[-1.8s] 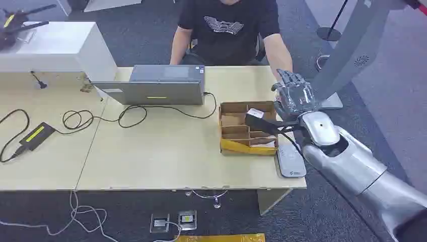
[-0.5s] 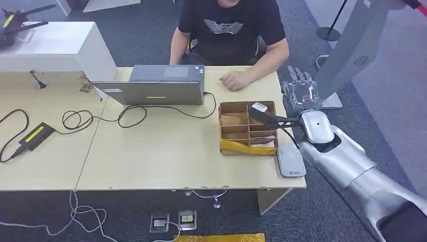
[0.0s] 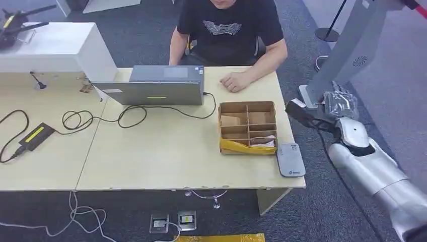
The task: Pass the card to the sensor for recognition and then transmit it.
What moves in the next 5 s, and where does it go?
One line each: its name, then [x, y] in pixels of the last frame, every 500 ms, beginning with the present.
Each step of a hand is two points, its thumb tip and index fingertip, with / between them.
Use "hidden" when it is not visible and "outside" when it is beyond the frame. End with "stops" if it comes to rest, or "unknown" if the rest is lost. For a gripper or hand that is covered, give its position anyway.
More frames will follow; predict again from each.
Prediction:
small printed card: [323, 104] [337, 127] [332, 140] [312, 143] [308, 146] [302, 150] [297, 151] [296, 152] [306, 146] [326, 126] hidden
robot hand: [325, 102]/[333, 82] [340, 125]/[349, 107] [335, 137]/[343, 120] [315, 140]/[321, 123] [311, 143]/[316, 128] [306, 146]/[311, 131] [300, 148]/[306, 132] [298, 148]/[305, 132] [309, 143]/[316, 125] [328, 121]/[337, 102] [301, 102]/[309, 79]
human hand on the right: [225, 78]/[220, 82] [225, 78]/[220, 82] [225, 78]/[220, 82] [225, 78]/[220, 82] [225, 78]/[220, 82] [225, 78]/[220, 82] [225, 78]/[220, 82] [225, 78]/[220, 82] [225, 78]/[220, 82] [225, 78]/[220, 82] [229, 70]/[226, 75]

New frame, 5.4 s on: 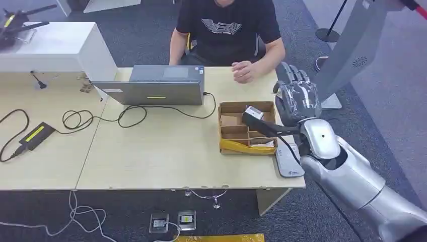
robot hand: [276, 88]/[282, 64] [249, 85]/[254, 64] [248, 84]/[255, 64] [257, 99]/[255, 83] [275, 105]/[266, 88] [280, 109]/[270, 92] [273, 118]/[265, 102] [268, 124]/[261, 108] [265, 126]/[257, 110] [261, 128]/[254, 112] [259, 129]/[252, 113]
human hand on the right: [232, 64]/[232, 70] [254, 76]/[257, 82] [253, 76]/[256, 82] [240, 75]/[242, 80] [232, 79]/[235, 83] [234, 80]/[237, 84] [229, 78]/[238, 87] [225, 76]/[236, 88] [226, 74]/[234, 85] stops

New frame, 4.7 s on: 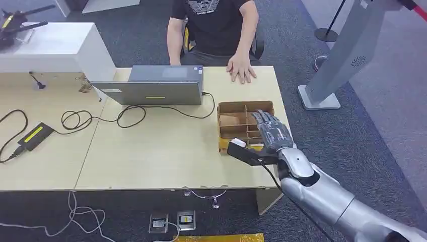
robot hand: [260, 128]/[252, 113] [259, 129]/[252, 114] [259, 129]/[252, 114] [258, 130]/[252, 115] [257, 131]/[253, 115] [255, 134]/[255, 115] [252, 136]/[257, 114] [252, 130]/[257, 109] [254, 118]/[258, 94] [253, 92]/[260, 65] [249, 78]/[259, 51]
human hand on the left: outside outside outside outside outside [187, 59]/[179, 65] [187, 61]/[181, 70] [191, 60]/[187, 68] [200, 59]/[200, 65] [204, 62]/[206, 65] outside
human hand on the right: [228, 70]/[233, 81] [227, 74]/[234, 85] [225, 78]/[236, 90] [225, 75]/[234, 87] [224, 72]/[232, 84] [223, 70]/[231, 83] [223, 70]/[231, 83] [223, 72]/[231, 84] [224, 74]/[232, 86] [229, 68]/[236, 81] [232, 65]/[240, 76]

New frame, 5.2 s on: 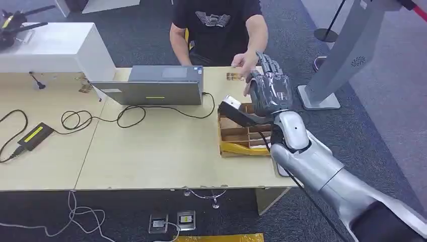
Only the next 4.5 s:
small beige card: hidden [256, 78] [243, 68] [238, 72] [236, 74] [236, 75] [236, 76] [236, 77] [237, 78] [250, 74]
robot hand: [248, 79]/[258, 52] [256, 78]/[268, 52] [264, 97]/[276, 58] [311, 86]/[317, 64] [346, 117]/[349, 103] [374, 177]/[374, 163] [402, 236]/[400, 224] outside outside outside
human hand on the left: outside outside [201, 66]/[204, 68] [194, 61]/[187, 67] [190, 60]/[180, 67] [189, 60]/[178, 68] [188, 60]/[177, 70] [187, 61]/[176, 71] [186, 61]/[176, 70] [207, 60]/[203, 67]
human hand on the right: [232, 66]/[240, 76] [247, 74]/[252, 85] [244, 64]/[247, 69] [241, 68]/[244, 73] [240, 71]/[243, 75] [240, 71]/[243, 76] [240, 72]/[243, 76] [239, 73]/[242, 77] [239, 74]/[243, 77] [251, 71]/[255, 74]

